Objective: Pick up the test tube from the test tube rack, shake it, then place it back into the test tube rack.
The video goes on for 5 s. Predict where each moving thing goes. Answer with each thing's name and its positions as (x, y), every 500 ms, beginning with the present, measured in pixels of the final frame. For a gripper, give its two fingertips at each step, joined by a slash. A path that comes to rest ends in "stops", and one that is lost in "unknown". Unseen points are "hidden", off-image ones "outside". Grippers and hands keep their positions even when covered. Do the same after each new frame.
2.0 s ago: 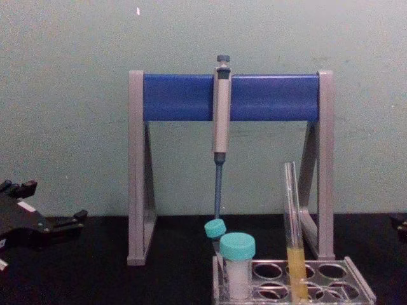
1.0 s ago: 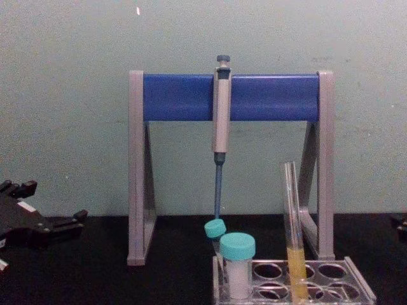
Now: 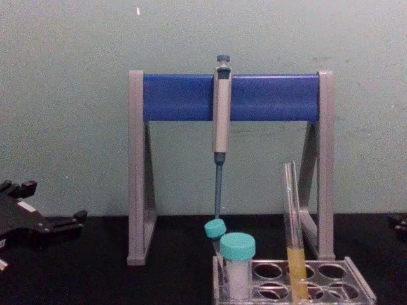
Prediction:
glass test tube with yellow liquid: (294, 234) (294, 234) (294, 234) (294, 234) (294, 234) (294, 234) (294, 234) (298, 234) (303, 233) (303, 226) (304, 208)
robot's right gripper: (394, 218)/outside (366, 215)/outside (323, 221)/(368, 202) (290, 226)/(331, 207) (272, 221)/(311, 203) (262, 220)/(299, 203) (264, 219)/(298, 202) (273, 214)/(291, 206) (279, 212)/(288, 207) (277, 208)/(286, 203) (274, 193)/(284, 187)

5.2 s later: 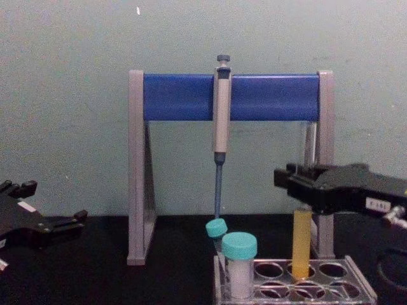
glass test tube with yellow liquid: (304, 201) (308, 161) (305, 153) (335, 156) (327, 173) (326, 166) (326, 158) (326, 150) (318, 150) (310, 150) (303, 149)
robot's right gripper: (279, 173)/(289, 168) (284, 133)/(294, 129) (282, 127)/(292, 123) (311, 131)/(321, 126) (299, 144)/(309, 139) (268, 124)/(278, 121) (281, 119)/(291, 116) (304, 122)/(314, 119) (298, 137)/(308, 134) (268, 124)/(279, 121) (281, 122)/(291, 119)

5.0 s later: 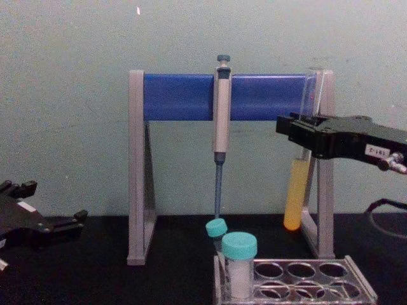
glass test tube with yellow liquid: (303, 149) (316, 148) (323, 160) (317, 170) (297, 156) (299, 151) (304, 150) (305, 149) (305, 149) (307, 153) (313, 169)
robot's right gripper: (281, 122)/(291, 119) (291, 121)/(302, 118) (320, 128)/(331, 125) (291, 139)/(302, 136) (269, 126)/(280, 122) (283, 123)/(293, 120) (284, 122)/(294, 119) (283, 121)/(293, 118) (282, 121)/(293, 118) (283, 122)/(293, 118) (290, 141)/(300, 137)

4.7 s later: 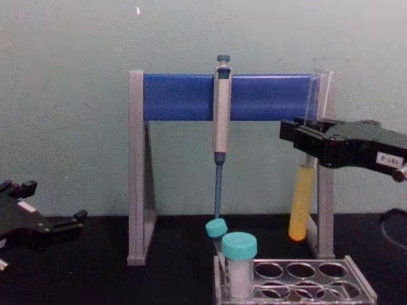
glass test tube with yellow liquid: (309, 156) (316, 178) (312, 187) (309, 199) (306, 210) (305, 219) (304, 228) (303, 234) (301, 235) (297, 234) (296, 234)
robot's right gripper: (285, 127)/(295, 123) (291, 148)/(301, 144) (288, 160)/(298, 156) (284, 170)/(294, 165) (281, 181)/(291, 177) (282, 191)/(292, 186) (280, 203)/(290, 199) (279, 213)/(289, 208) (279, 214)/(289, 209) (268, 216)/(295, 204) (262, 221)/(303, 201)

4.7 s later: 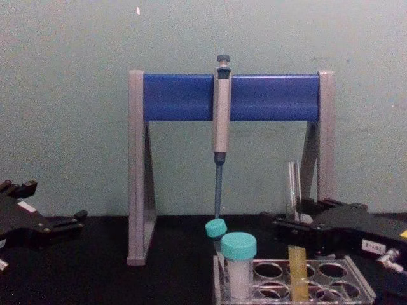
robot's right gripper: (265, 218)/(299, 202) (262, 221)/(303, 201) (279, 225)/(320, 206) (347, 211)/(395, 194) (374, 240)/outside (370, 266)/outside stops

